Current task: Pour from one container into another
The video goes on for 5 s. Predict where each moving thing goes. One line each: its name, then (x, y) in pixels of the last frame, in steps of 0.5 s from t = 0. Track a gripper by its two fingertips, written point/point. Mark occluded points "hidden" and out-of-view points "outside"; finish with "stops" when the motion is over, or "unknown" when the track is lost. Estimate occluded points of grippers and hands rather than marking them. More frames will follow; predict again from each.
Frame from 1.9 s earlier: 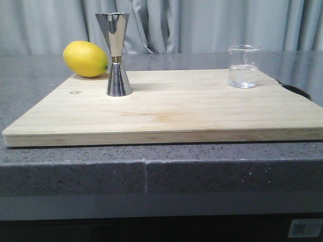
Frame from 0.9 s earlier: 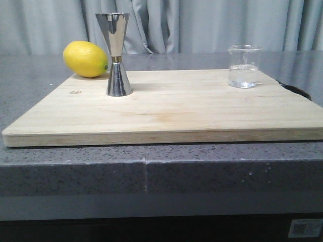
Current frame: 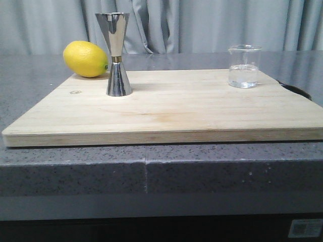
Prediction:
robot's left gripper: outside outside outside outside outside outside outside (54, 29)/(88, 40) (73, 26)/(109, 34) (73, 19)/(111, 26) (78, 31)/(114, 40)

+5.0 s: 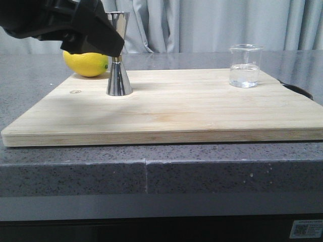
robot's left gripper: (78, 31)/(114, 40) (40, 18)/(69, 28) outside (28, 26)/(33, 13) (59, 22)/(62, 20) (81, 63)/(88, 62) (110, 47)/(117, 46) (115, 55)/(124, 56) (125, 63)/(134, 63) (125, 59)/(135, 58) (126, 58)/(134, 58)

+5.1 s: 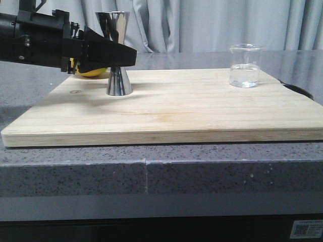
steel double-cone jigger: (116, 54) (116, 54) (116, 54) (117, 54) (121, 51) (133, 44) (142, 37) (144, 34) (147, 30) stops
robot's left gripper: (126, 58)/(133, 58) (129, 58)/(134, 58) (130, 58)/(134, 58) (130, 58)/(133, 58) (130, 57)/(133, 57) (132, 56)/(134, 56) (157, 30)/(160, 31) (158, 28)/(161, 28) (161, 28)/(164, 27) stops
robot's right gripper: outside outside outside outside outside outside outside outside (307, 30)/outside (296, 44)/outside (285, 36)/outside

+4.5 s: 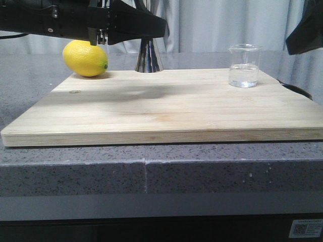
robot's right gripper: (296, 46)/outside (284, 36)/outside (258, 64)/(301, 58) (247, 66)/(288, 62) (234, 60)/(273, 57) (228, 65)/(266, 62) (229, 62)/(265, 60) (231, 62)/(261, 60) (232, 62)/(259, 60) (230, 62)/(253, 60) (230, 62)/(253, 60)

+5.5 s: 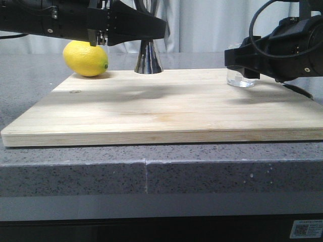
steel double-cone jigger: (147, 31) (147, 31) (147, 31) (147, 31) (147, 31) (147, 32) (147, 32) (147, 33) (147, 33) (150, 36) (155, 37)
small clear glass beaker: (242, 66) (242, 65) (242, 64) (241, 58) (242, 37) (240, 6) hidden hidden hidden hidden hidden
robot's left gripper: (161, 29)/(164, 29) (161, 29)/(164, 29) (161, 29)/(164, 29) (161, 29)/(164, 29) (161, 30)/(164, 30) (161, 31)/(164, 31) (161, 31)/(164, 31) (161, 31)/(164, 31) (161, 32)/(164, 32) (165, 34)/(167, 34) (170, 35)/(173, 35)
robot's right gripper: (231, 62)/(252, 60) (231, 62)/(252, 60) (231, 60)/(252, 58) (230, 56)/(251, 54) (231, 29)/(253, 28) outside outside outside outside outside outside

